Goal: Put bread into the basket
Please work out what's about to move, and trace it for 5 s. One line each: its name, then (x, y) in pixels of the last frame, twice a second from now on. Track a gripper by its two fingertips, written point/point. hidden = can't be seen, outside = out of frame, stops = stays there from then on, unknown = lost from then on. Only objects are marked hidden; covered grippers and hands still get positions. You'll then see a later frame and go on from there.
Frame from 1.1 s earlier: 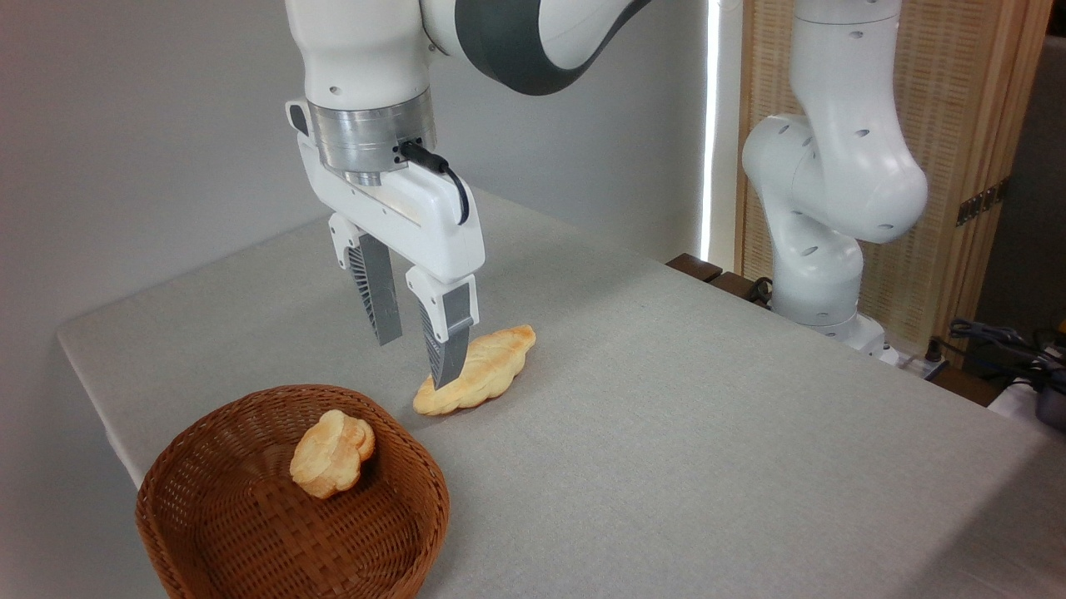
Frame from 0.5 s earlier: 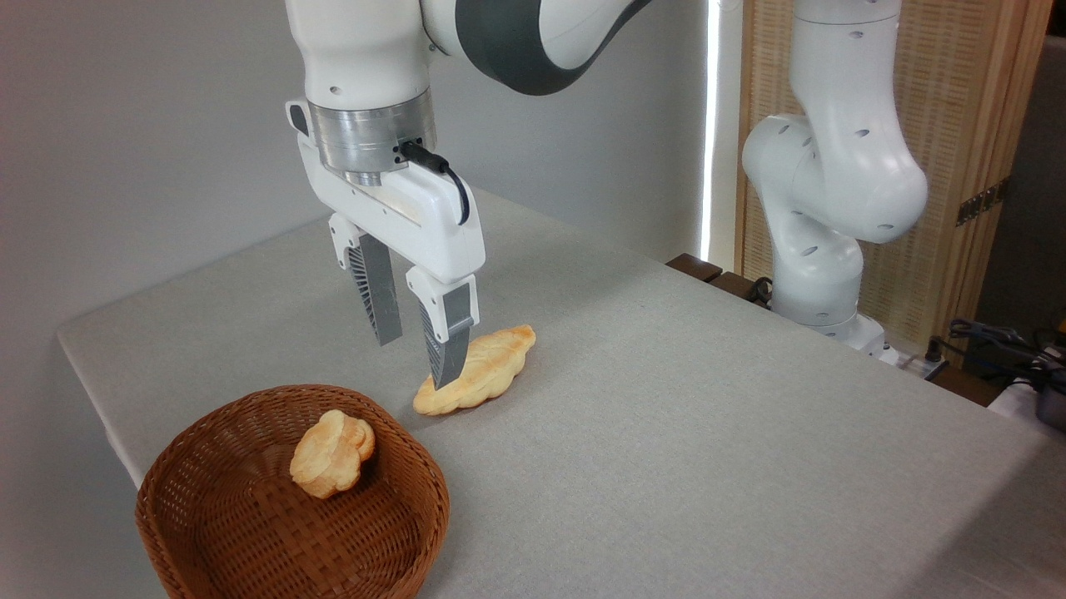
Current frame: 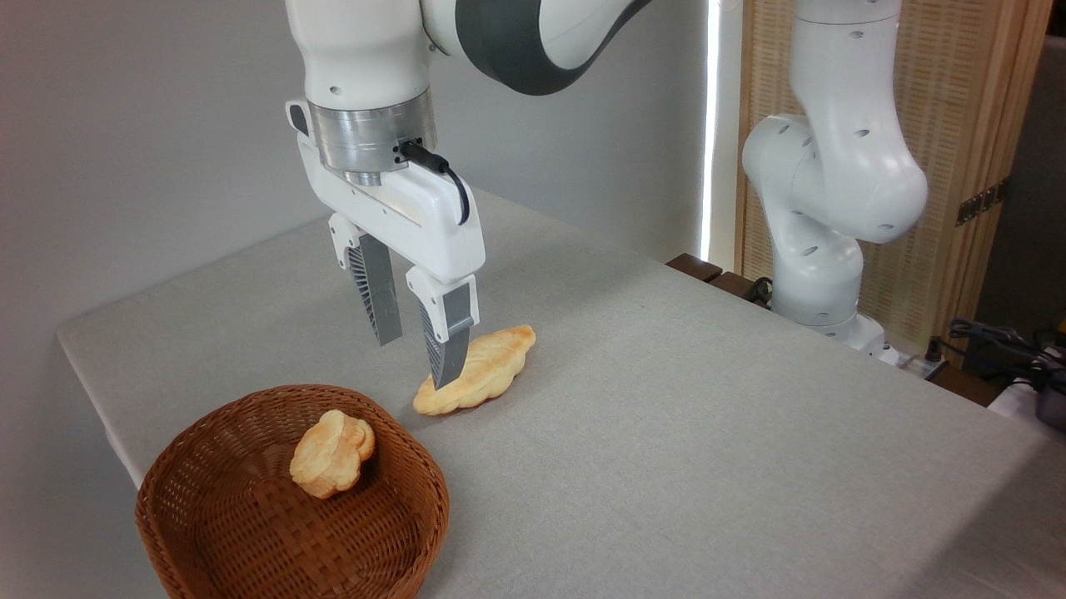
long golden bread: (476, 369) (476, 369) (476, 369) (475, 369) (473, 368) (474, 368) (474, 368) (473, 368) (454, 363) (404, 372) (315, 421)
robot gripper: (391, 341)/(443, 386) (404, 340)/(453, 384) (429, 341)/(473, 382) (443, 346)/(486, 385) (450, 359)/(493, 399) (448, 361)/(487, 398) (447, 364)/(480, 397) (445, 364)/(475, 393) (425, 355)/(457, 386) (376, 358)/(411, 393) (285, 404)/(328, 446)

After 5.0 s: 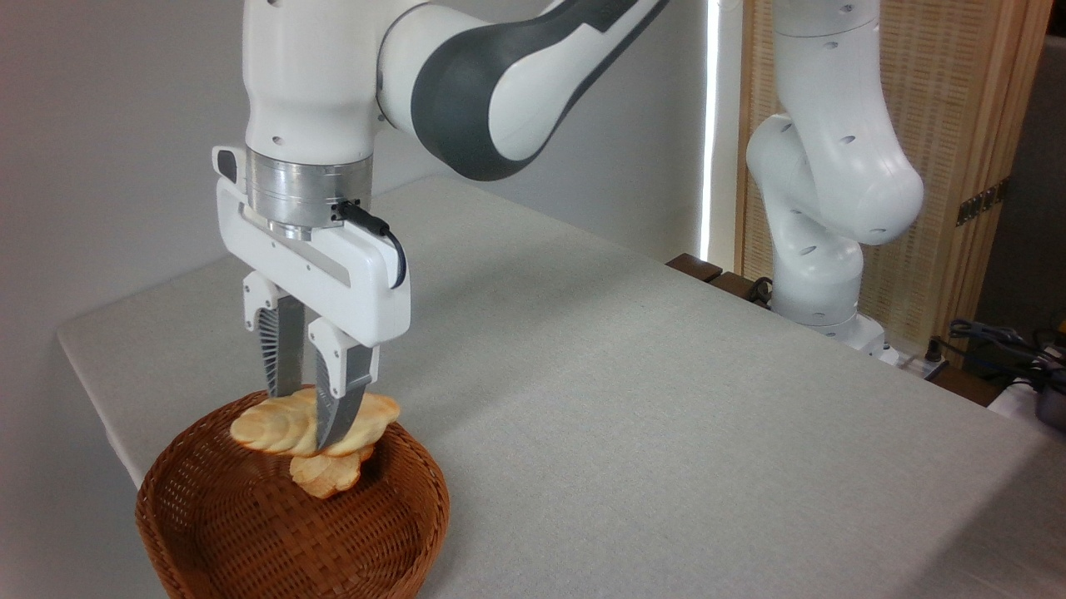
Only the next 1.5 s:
long golden bread: (315, 421) (302, 522) stops
robot gripper: (285, 404)/(328, 446) (262, 409)/(322, 459) (300, 397)/(362, 444) (363, 383)/(423, 423)

